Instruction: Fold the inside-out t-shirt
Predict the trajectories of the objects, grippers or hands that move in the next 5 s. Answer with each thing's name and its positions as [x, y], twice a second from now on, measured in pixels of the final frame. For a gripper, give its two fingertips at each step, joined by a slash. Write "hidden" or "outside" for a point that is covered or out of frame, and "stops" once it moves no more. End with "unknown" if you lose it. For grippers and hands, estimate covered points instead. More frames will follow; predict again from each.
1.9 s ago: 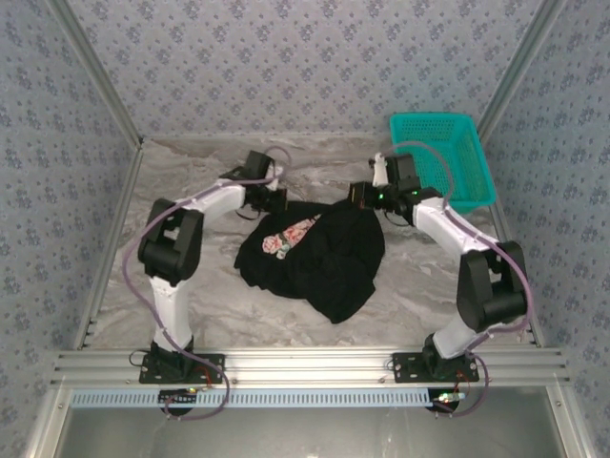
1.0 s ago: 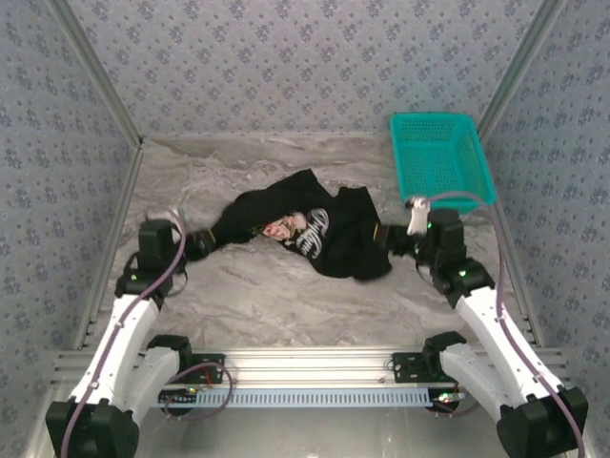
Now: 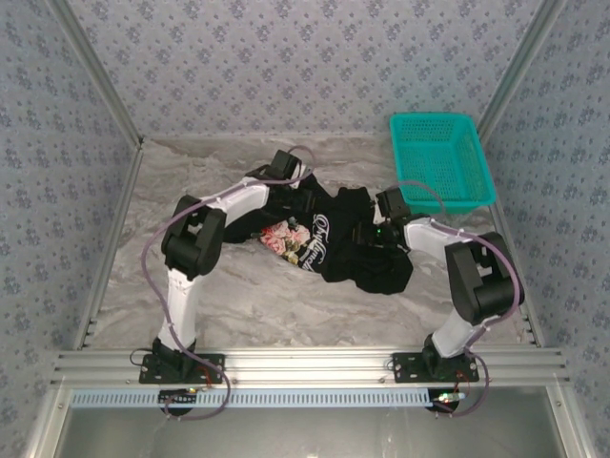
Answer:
black t-shirt with floral print: [319, 232] [309, 224] [301, 229] [297, 244] [297, 244] [297, 243] stops
robot's left gripper: [293, 201]/[309, 203] [263, 167]/[264, 167] [238, 280]/[247, 280] [285, 244]/[304, 254] [321, 238]/[323, 240] [323, 233]/[323, 233] [323, 240]/[323, 240] [311, 236]/[312, 236] [289, 227]/[303, 235] [313, 236]/[325, 246] [326, 237]/[332, 242]
robot's right gripper: [357, 236]/[370, 239] [361, 180]/[361, 180] [378, 268]/[388, 270] [344, 251]/[358, 251] [352, 253]/[366, 254] [341, 248]/[358, 247] [326, 246]/[346, 242] [337, 239]/[337, 239] [340, 231]/[340, 231] stops

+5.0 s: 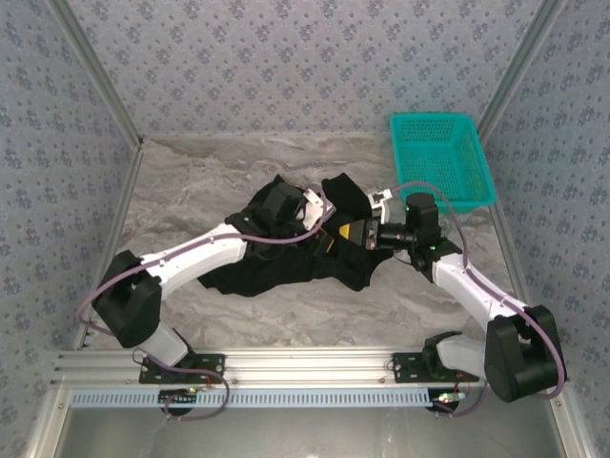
robot's left gripper: [327, 237]/[331, 242] [317, 230]/[317, 230] [319, 222]/[319, 222] [318, 224]/[318, 224] [299, 217]/[299, 217] [280, 220]/[287, 221] [310, 227]/[324, 239] [327, 230]/[334, 238] [328, 228]/[328, 228] [320, 208]/[320, 208] [324, 211]/[324, 211]
robot's right gripper: [341, 230]/[341, 230] [360, 217]/[362, 217] [351, 233]/[361, 228] [324, 244]/[339, 239] [335, 229]/[335, 229] [338, 221]/[338, 220] [336, 215]/[337, 215] [337, 219]/[337, 219] [341, 220]/[344, 218] [346, 228]/[358, 220] [329, 234]/[339, 225]

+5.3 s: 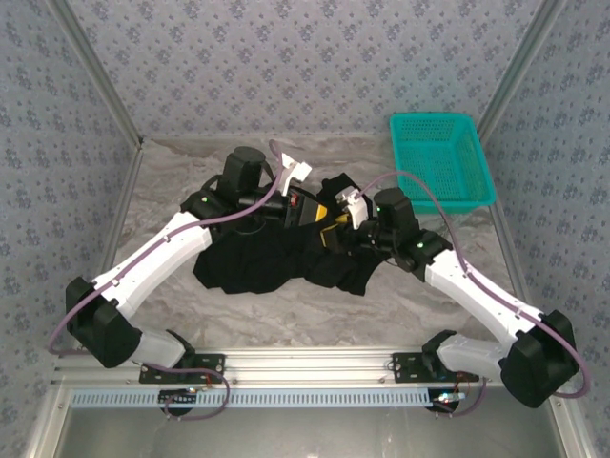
robot's left gripper: [325, 212]/[325, 212] [295, 192]/[306, 193] [300, 239]/[317, 251] [307, 246]/[322, 267] [316, 247]/[316, 247] [303, 257]/[303, 257] [304, 264]/[304, 264] [310, 255]/[310, 255] [308, 256]/[308, 256] [304, 253]/[304, 253] [303, 252]/[303, 252]
robot's right gripper: [321, 233]/[329, 226] [332, 228]/[332, 228] [334, 219]/[334, 219] [335, 219]/[335, 218] [337, 219]/[337, 219] [362, 251]/[367, 251] [353, 251]/[368, 248] [329, 277]/[356, 262] [336, 262]/[356, 252] [352, 249]/[360, 245] [345, 245]/[351, 243]

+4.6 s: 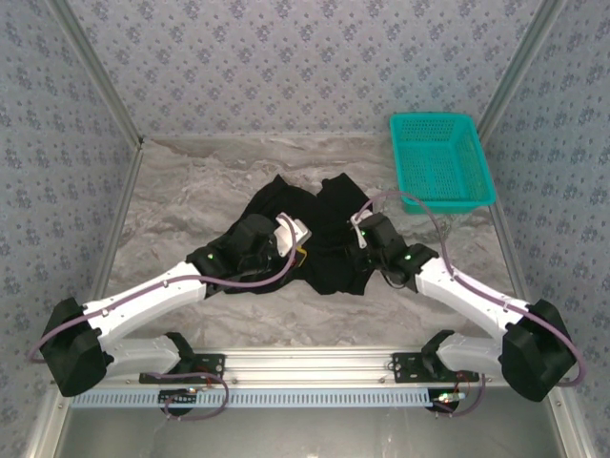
black t-shirt with floral print: [298, 240] [298, 240] [298, 240] [298, 240] [299, 240] [300, 239] [302, 238] [304, 228] [305, 218] [303, 230] [303, 232]
robot's left gripper: [304, 252]/[304, 252] [303, 252]/[303, 252] [303, 252]/[303, 252] [303, 252]/[303, 252] [302, 251]/[302, 251] [300, 246]/[300, 246] [310, 244]/[310, 244] [307, 187]/[307, 187] [291, 158]/[291, 158] [265, 224]/[281, 228] [203, 273]/[221, 265]
robot's right gripper: [352, 249]/[360, 246] [343, 246]/[351, 244] [346, 251]/[355, 249] [345, 255]/[357, 251] [351, 252]/[351, 252] [375, 235]/[376, 235] [381, 228]/[382, 228] [368, 154]/[368, 153] [358, 128]/[358, 128] [388, 185]/[388, 185] [383, 194]/[383, 194]

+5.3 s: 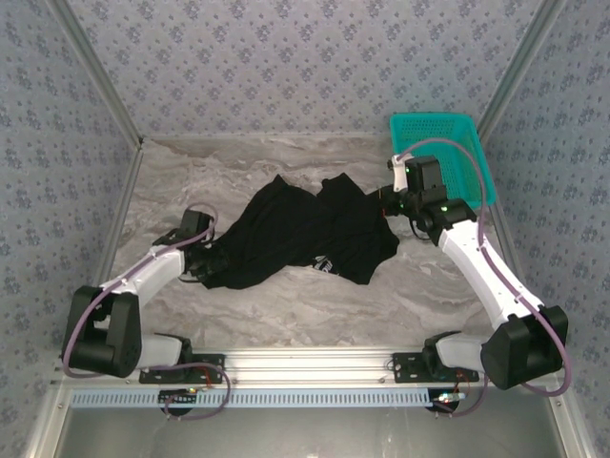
black t-shirt with floral print: [303, 232] [306, 232] [305, 232] [305, 231] [313, 210] [321, 189] [314, 213] [299, 243] [295, 250] [298, 241] [302, 229]
robot's left gripper: [218, 265]/[223, 263] [259, 246]/[273, 247] [244, 251]/[259, 250] [251, 255]/[253, 255] [205, 180]/[205, 180] [81, 123]/[81, 123] [121, 81]/[121, 81] [183, 147]/[195, 143] [185, 161]/[201, 152] [205, 232]/[219, 223] [214, 230]/[229, 222]
robot's right gripper: [385, 193]/[386, 193] [402, 191]/[402, 191] [401, 191]/[401, 191] [400, 192]/[401, 192] [438, 134]/[439, 134] [578, 90]/[580, 90] [518, 31]/[519, 31] [377, 105]/[386, 102] [343, 181]/[359, 178] [353, 231]/[367, 231] [362, 203]/[372, 204]

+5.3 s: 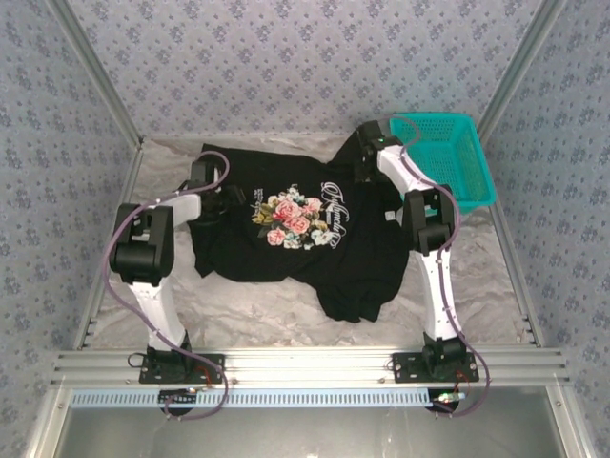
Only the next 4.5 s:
black t-shirt with floral print: [305, 222] [305, 222] [305, 222] [308, 224] [312, 226] [316, 228] stops
robot's left gripper: [225, 206]/[239, 199] [196, 220]/[215, 210] [192, 259]/[209, 251] [198, 264]/[201, 263] [222, 268]/[241, 261] [214, 287]/[230, 281] [212, 282]/[212, 282] [218, 256]/[218, 256] [228, 248]/[228, 248] [218, 250]/[218, 250]
robot's right gripper: [362, 179]/[374, 180] [351, 217]/[371, 215] [347, 259]/[360, 260] [383, 257]/[391, 259] [385, 256]/[392, 258] [384, 258]/[390, 259] [395, 259]/[400, 260] [399, 254]/[407, 256] [282, 265]/[297, 251] [271, 264]/[272, 263]

